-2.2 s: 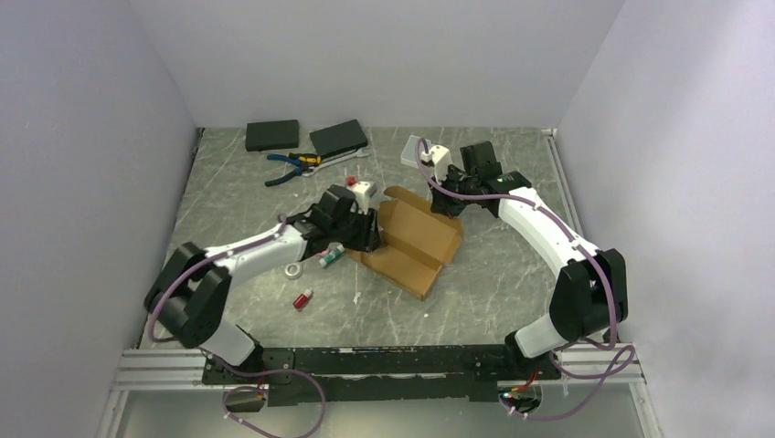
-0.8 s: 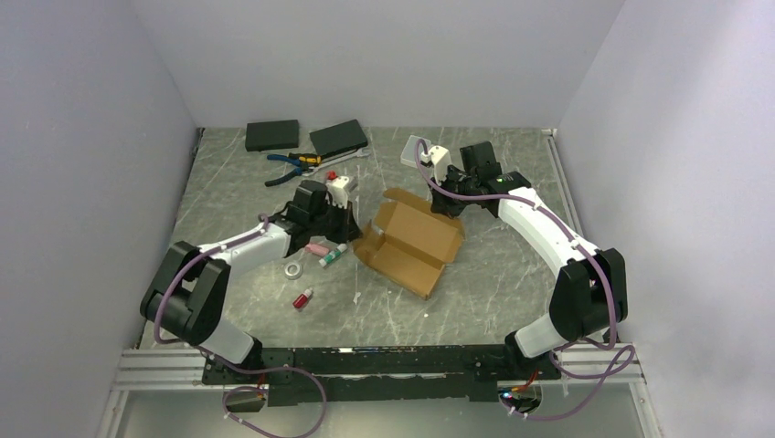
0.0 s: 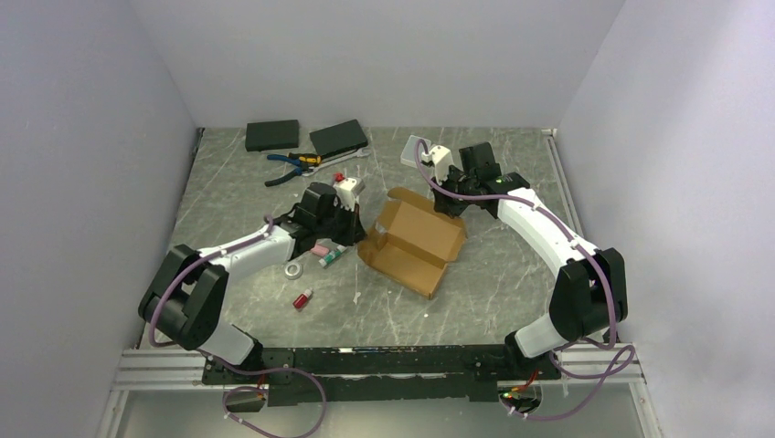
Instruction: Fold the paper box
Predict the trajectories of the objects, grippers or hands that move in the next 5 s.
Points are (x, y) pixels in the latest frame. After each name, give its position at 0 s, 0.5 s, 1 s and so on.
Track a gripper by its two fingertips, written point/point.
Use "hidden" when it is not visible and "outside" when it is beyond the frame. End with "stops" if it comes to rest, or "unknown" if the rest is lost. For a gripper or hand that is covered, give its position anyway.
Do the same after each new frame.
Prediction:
brown cardboard box: (413, 243) (414, 243) (413, 243) (412, 243) (414, 244) (428, 251) (431, 253) (434, 256) (434, 261) stops
robot's left gripper: (367, 236)/(367, 236) (371, 236)/(371, 236) (374, 236)/(375, 236) (369, 236)/(370, 236) (369, 235)/(369, 235) (372, 238)/(372, 238) (373, 239)/(373, 239) (379, 241)/(379, 241) (381, 241)/(381, 241) stops
robot's right gripper: (435, 208)/(435, 208) (434, 209)/(434, 209) (434, 209)/(434, 209) (434, 209)/(434, 209) (431, 211)/(433, 209) (424, 217)/(433, 205) (413, 239)/(410, 210) (404, 244)/(402, 228) (396, 243)/(393, 226) (391, 247)/(387, 231) (389, 242)/(386, 235)

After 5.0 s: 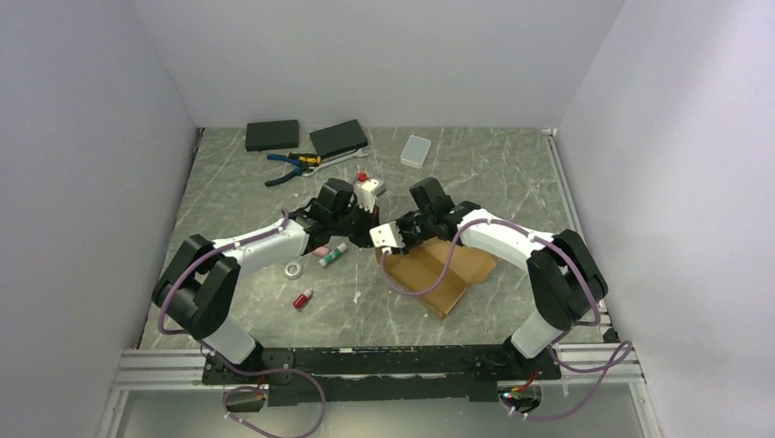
brown cardboard box: (435, 266) (431, 270) (434, 276) (441, 287) (443, 288) (443, 288) (441, 285) stops
robot's left gripper: (387, 241)/(387, 241) (380, 239)/(386, 241) (349, 230)/(367, 232) (367, 243)/(382, 243) (373, 245)/(386, 244) (374, 245)/(387, 244) (375, 253)/(390, 251) (384, 256)/(399, 257) (383, 263)/(397, 264) (384, 265)/(398, 266) (388, 268)/(400, 270)
robot's right gripper: (389, 242)/(386, 235) (389, 241)/(389, 241) (390, 247)/(390, 247) (396, 259)/(396, 259) (400, 260)/(400, 260) (404, 265)/(404, 265) (405, 269)/(405, 269) (405, 271)/(405, 271) (406, 273)/(406, 272) (408, 277)/(406, 275) (413, 285)/(408, 279)

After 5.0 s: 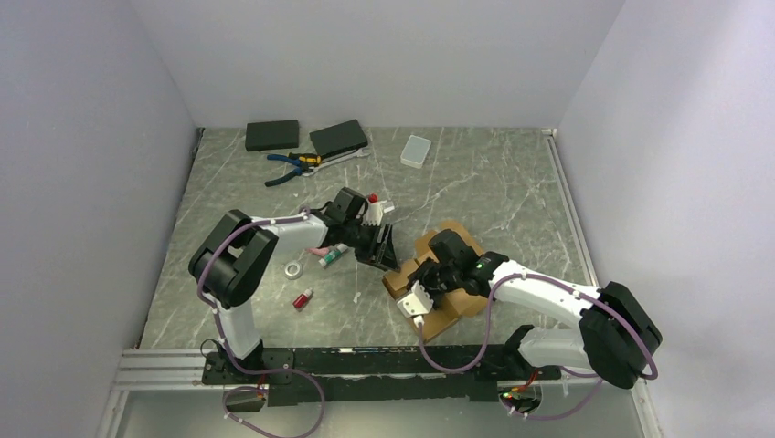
brown cardboard box: (440, 281) (440, 281) (436, 263) (421, 248) (401, 221) (405, 218) (409, 214) (410, 210) (409, 207) stops
robot's left gripper: (388, 268)/(400, 270) (389, 270)/(401, 272) (394, 270)/(395, 270) (381, 260)/(381, 260) (358, 241)/(358, 241) (365, 237)/(366, 237) (370, 236)/(370, 236) (367, 239)/(374, 239) (369, 239)/(370, 239) (361, 238)/(372, 239) (359, 229)/(371, 230)
robot's right gripper: (412, 284)/(408, 279) (415, 288)/(409, 281) (414, 292)/(405, 279) (435, 257)/(433, 236) (456, 210)/(475, 198) (440, 204)/(456, 205) (441, 203)/(441, 203) (443, 200)/(443, 200) (441, 197)/(441, 197) stops

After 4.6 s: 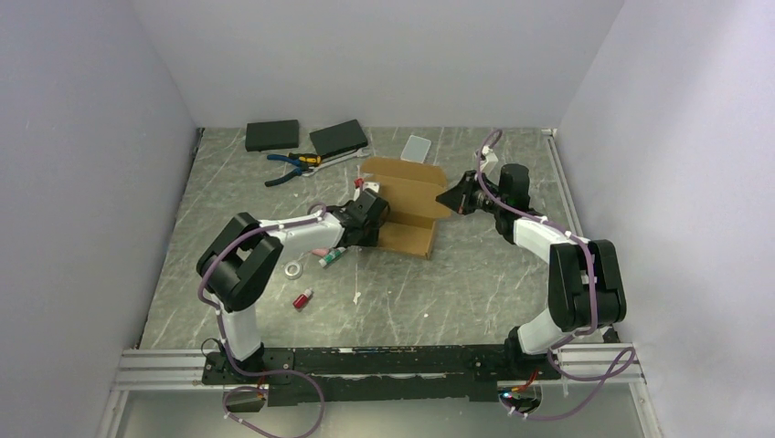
robot's left gripper: (359, 237)/(371, 238) (359, 228)/(371, 229) (369, 227)/(369, 227) (364, 225)/(372, 226) (359, 226)/(368, 227) (365, 230)/(365, 230) (365, 232)/(365, 232) (359, 229)/(367, 230) (348, 222)/(368, 224) (327, 217)/(347, 216) (328, 224)/(347, 221)

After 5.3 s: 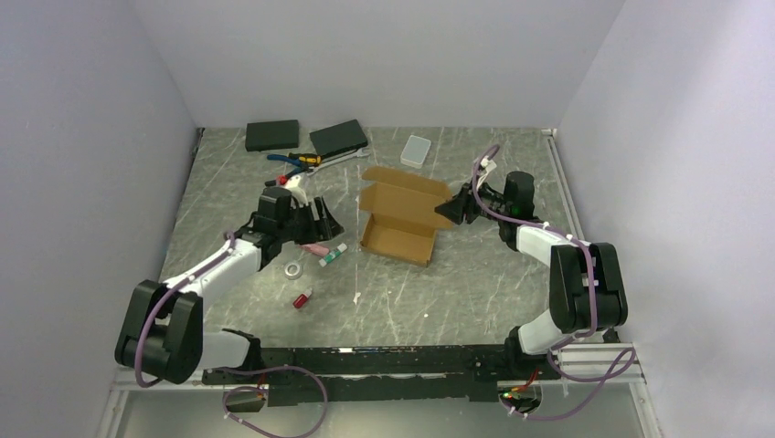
green and white glue stick: (333, 255) hidden (332, 255) (333, 255) (342, 248) (363, 238) (381, 233) (396, 239) (402, 241) stops
robot's left gripper: (322, 233)/(342, 229) (323, 255)/(342, 258) (324, 253)/(337, 256) (331, 258)/(339, 259) (340, 253)/(340, 253) (365, 240)/(365, 240) (385, 234)/(385, 234) (388, 241)/(396, 236) (378, 243)/(390, 242) (310, 248)/(331, 249) (296, 251)/(316, 252)

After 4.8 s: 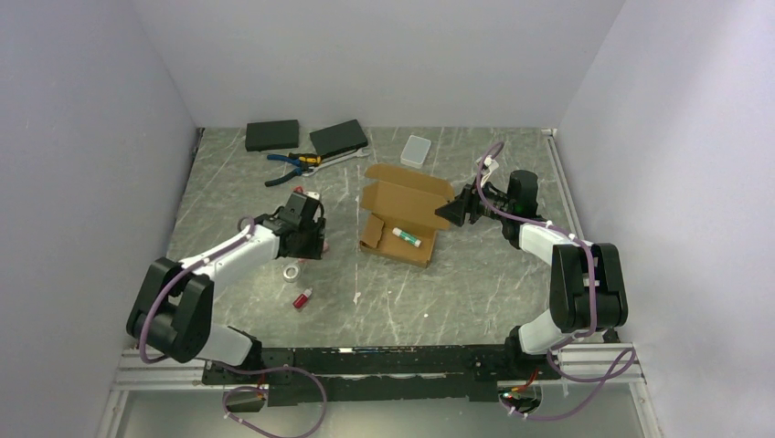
small pink bottle: (314, 253) (314, 252) (314, 251) (315, 250) (315, 249) (315, 247) (319, 247) (328, 256) (346, 252) (384, 239) hidden
robot's left gripper: (296, 252)/(317, 254) (300, 251)/(314, 251) (305, 251)/(320, 251) (307, 248)/(323, 247) (307, 249)/(326, 248) (312, 246)/(321, 246) (315, 245)/(325, 245) (324, 254)/(328, 254) (340, 254)/(343, 255) (386, 236)/(389, 239) (382, 227)/(402, 250)

